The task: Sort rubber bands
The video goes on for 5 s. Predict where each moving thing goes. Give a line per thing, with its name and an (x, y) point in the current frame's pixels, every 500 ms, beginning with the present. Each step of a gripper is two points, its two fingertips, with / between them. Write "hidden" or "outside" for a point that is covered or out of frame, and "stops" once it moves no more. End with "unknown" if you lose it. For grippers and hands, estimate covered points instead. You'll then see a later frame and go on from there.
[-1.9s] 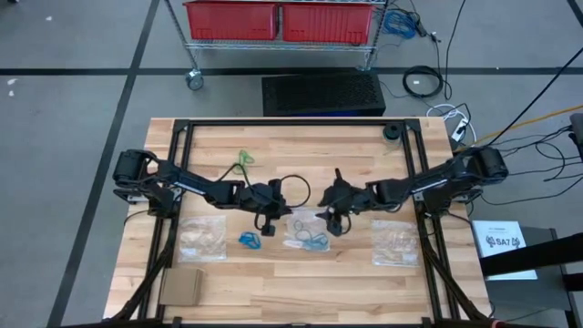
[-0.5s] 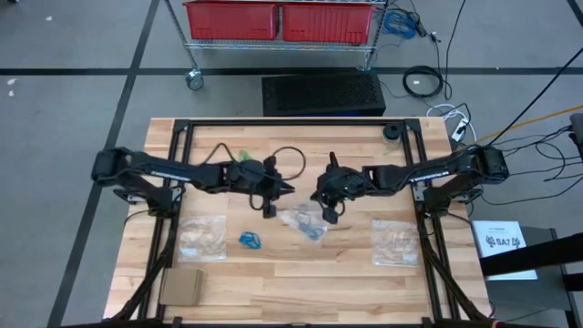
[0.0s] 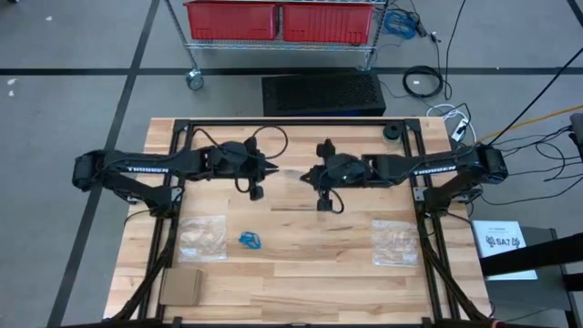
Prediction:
clear bag with blue rubber bands: (300, 178) (301, 198) (310, 205) (313, 206) (313, 207) (313, 208) (291, 228) (285, 231) (285, 231) (305, 224) (301, 198)
robot's left gripper: (277, 168)/(277, 170) (270, 170)/(271, 172) (271, 175)/(272, 177) (270, 170)/(271, 172) (270, 171)/(270, 173) (270, 170)/(271, 172) (269, 169)/(270, 171) (270, 174)/(270, 176) (270, 175)/(271, 177) (278, 176)/(278, 176) (283, 180)/(283, 184)
robot's right gripper: (300, 180)/(300, 180) (306, 225)/(306, 224) (318, 215)/(319, 205) (334, 178)/(334, 178) (320, 180)/(320, 180) (331, 184)/(331, 184) (300, 193)/(300, 193) (302, 211)/(303, 207) (294, 213)/(298, 205) (305, 196)/(305, 196) (307, 186)/(307, 186)

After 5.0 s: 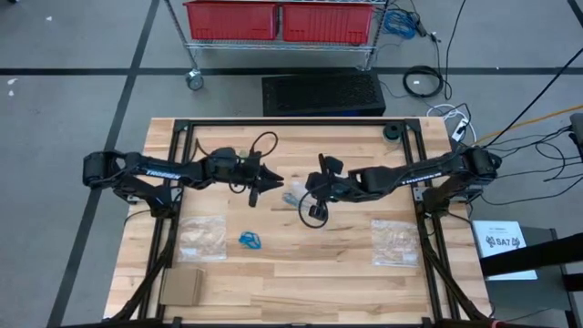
robot's left gripper: (283, 180)/(283, 184) (290, 177)/(291, 185) (289, 186)/(288, 194) (290, 183)/(290, 191) (290, 180)/(291, 187) (292, 182)/(292, 187) (292, 186)/(292, 186) stops
robot's right gripper: (307, 186)/(307, 186) (304, 185)/(304, 185) (305, 186)/(305, 186) (305, 186)/(305, 186) (304, 186)/(304, 186) (304, 186)/(304, 186) (303, 186)/(303, 185) (297, 190)/(299, 181) stops

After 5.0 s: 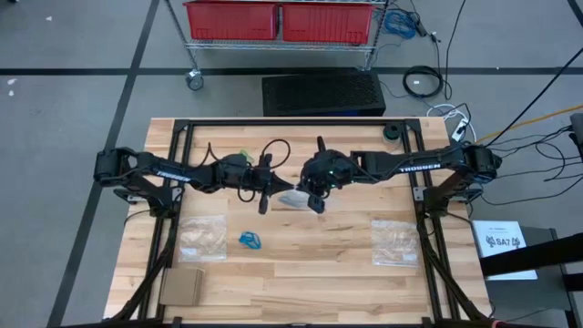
clear bag with blue rubber bands: (296, 200) (294, 196) (295, 193) (295, 193) (294, 197) (294, 197) (294, 192) (301, 181) (307, 174) stops
robot's left gripper: (293, 187)/(293, 187) (293, 181)/(293, 181) (292, 178)/(292, 178) (291, 178)/(291, 178) (286, 171)/(286, 171) (284, 168)/(284, 169) (285, 158)/(288, 165) (273, 163)/(275, 171) (274, 172)/(275, 181) (275, 175)/(276, 184) (275, 177)/(276, 186)
robot's right gripper: (298, 188)/(298, 188) (307, 192)/(307, 192) (316, 201)/(316, 201) (324, 201)/(324, 201) (328, 195)/(329, 191) (317, 190)/(318, 188) (312, 194)/(312, 194) (328, 161)/(328, 161) (346, 158)/(346, 158) (370, 236)/(371, 236) (388, 272)/(390, 264)

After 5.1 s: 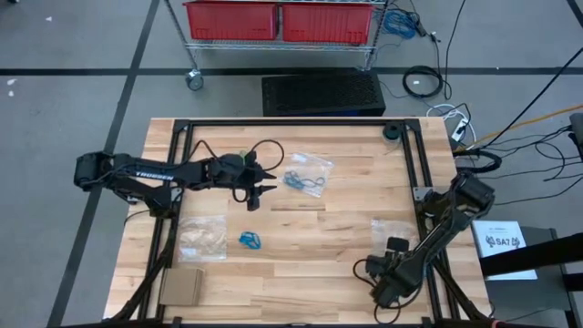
empty clear zip bag: (395, 243) (385, 237) (353, 227) (315, 209) (315, 207) (313, 204) (312, 203) stops
robot's left gripper: (275, 178)/(276, 187) (275, 180)/(276, 188) (278, 185)/(278, 193) (290, 198)/(288, 211) (302, 201)/(300, 215) (304, 204)/(303, 212) (304, 204)/(304, 205) (302, 205)/(302, 205) (303, 204)/(303, 204) (302, 202)/(302, 202) (302, 200)/(302, 200)
robot's right gripper: (388, 272)/(390, 263) (388, 257)/(388, 256) (355, 244)/(355, 244) (321, 215)/(321, 215) (318, 212)/(318, 212) (319, 209)/(319, 209) (318, 209)/(318, 209) (314, 209)/(315, 203) (306, 207)/(308, 200) (308, 202)/(308, 202) (314, 207)/(315, 207)

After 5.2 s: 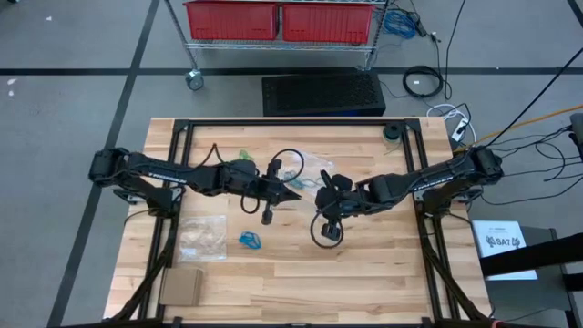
empty clear zip bag: (310, 202) (310, 200) (307, 197) (303, 196) (302, 195) (301, 198) (300, 195) (301, 198) (301, 196) (295, 190) (277, 186)
robot's left gripper: (300, 197)/(300, 197) (295, 192)/(295, 192) (291, 185)/(291, 185) (288, 191)/(288, 191) (288, 192)/(288, 192) (289, 191)/(289, 191) (289, 190)/(289, 190) (292, 195)/(292, 195) (288, 189)/(288, 189) (280, 186)/(280, 186) (259, 179)/(259, 179)
robot's right gripper: (318, 211)/(318, 211) (328, 216)/(328, 216) (328, 217)/(330, 210) (311, 199)/(311, 199) (305, 194)/(305, 194) (292, 199)/(292, 199) (290, 189)/(290, 188) (286, 200)/(292, 186) (297, 204)/(302, 188) (292, 226)/(294, 210) (264, 242)/(267, 232)

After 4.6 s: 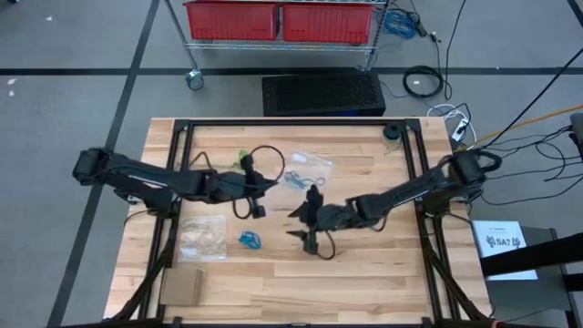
empty clear zip bag: (293, 189) (272, 186) (271, 186) (271, 186) (271, 186) (271, 186) (271, 187) (271, 187) (272, 186) (275, 184) (277, 190)
bundle of blue rubber bands: (250, 240) (250, 240) (251, 237) (251, 235) (251, 235) (251, 234) (251, 234) (250, 235) (253, 233) (275, 217) (289, 196)
robot's left gripper: (277, 183)/(277, 183) (256, 179)/(256, 179) (252, 181)/(252, 181) (252, 180)/(252, 180) (252, 178)/(252, 178) (252, 178)/(252, 178) (253, 180)/(253, 180) (254, 180)/(254, 180) (254, 181)/(254, 181) (255, 175)/(255, 175) (260, 186)/(260, 186)
robot's right gripper: (286, 231)/(288, 217) (261, 244)/(265, 233) (259, 233)/(262, 227) (270, 223)/(270, 223) (264, 234)/(264, 227) (258, 242)/(257, 235) (256, 237)/(255, 230) (257, 237)/(256, 234) (253, 242)/(253, 242) (283, 218)/(283, 218) (297, 203)/(297, 203)

